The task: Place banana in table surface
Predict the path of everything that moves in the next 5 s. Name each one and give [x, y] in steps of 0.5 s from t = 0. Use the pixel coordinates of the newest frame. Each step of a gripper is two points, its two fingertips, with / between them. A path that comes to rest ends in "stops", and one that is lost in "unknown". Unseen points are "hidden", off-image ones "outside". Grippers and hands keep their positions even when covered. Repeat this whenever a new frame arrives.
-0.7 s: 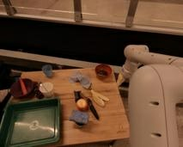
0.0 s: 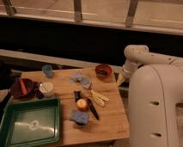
yellow banana peel: [99, 98] [99, 98] [99, 98] [99, 98] [99, 98] [99, 98] [99, 98] [99, 98] [99, 98] [101, 94] [103, 86]
robot's right gripper: [119, 85]/[132, 84] [119, 85]/[132, 84] [119, 85]/[132, 84] [119, 85]/[132, 84] [114, 86]/[127, 83] [101, 91]/[112, 85] [95, 97]/[105, 90] [93, 98]/[104, 92] [96, 97]/[102, 94] [100, 93]/[100, 92] [101, 82]/[102, 82]

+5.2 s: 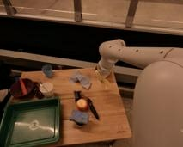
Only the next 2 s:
yellow banana peel: [104, 81] [104, 84] [103, 91] [101, 96] [101, 96]
robot's right gripper: [102, 79]/[103, 78] [103, 79]/[103, 78] [102, 87]/[103, 87] [98, 94]/[102, 92] [96, 95]/[104, 91]

